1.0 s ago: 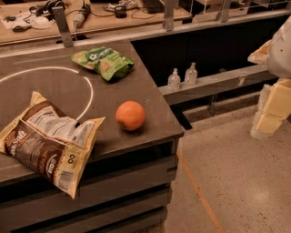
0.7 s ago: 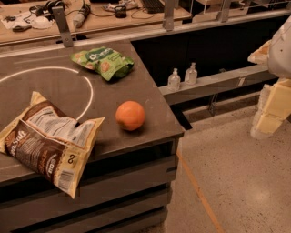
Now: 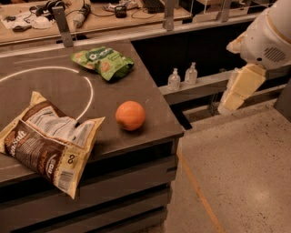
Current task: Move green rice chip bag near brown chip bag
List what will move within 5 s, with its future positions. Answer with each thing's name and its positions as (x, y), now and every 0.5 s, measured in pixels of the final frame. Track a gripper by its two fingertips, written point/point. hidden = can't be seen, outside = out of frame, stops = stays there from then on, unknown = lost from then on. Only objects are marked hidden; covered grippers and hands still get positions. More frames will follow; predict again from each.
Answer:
green rice chip bag: (104, 63) (104, 63) (104, 63) (104, 63) (104, 63) (104, 63) (104, 63) (103, 62) (100, 60) (98, 59) (97, 59)
robot gripper: (223, 112)/(227, 47) (188, 92)/(200, 34) (153, 72)/(173, 21) (130, 59)/(155, 13) (125, 62)/(148, 21) (117, 67)/(139, 32) (110, 74)/(131, 41) (104, 75)/(125, 48) (99, 73)/(115, 51) (96, 71)/(104, 58) (95, 71)/(100, 60)

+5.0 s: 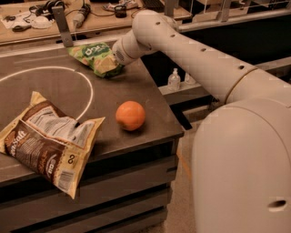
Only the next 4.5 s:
green rice chip bag: (97, 59) (103, 57) (99, 57) (90, 58) (82, 63) (75, 71) (71, 77) (66, 83) (67, 90) (67, 90)
robot gripper: (95, 71)/(100, 60) (103, 66)/(108, 56) (102, 64)/(107, 53) (97, 65)/(101, 52) (93, 70)/(97, 56) (89, 77)/(93, 61) (86, 83)/(90, 65) (83, 89)/(87, 70) (83, 97)/(89, 64) (96, 92)/(102, 53)

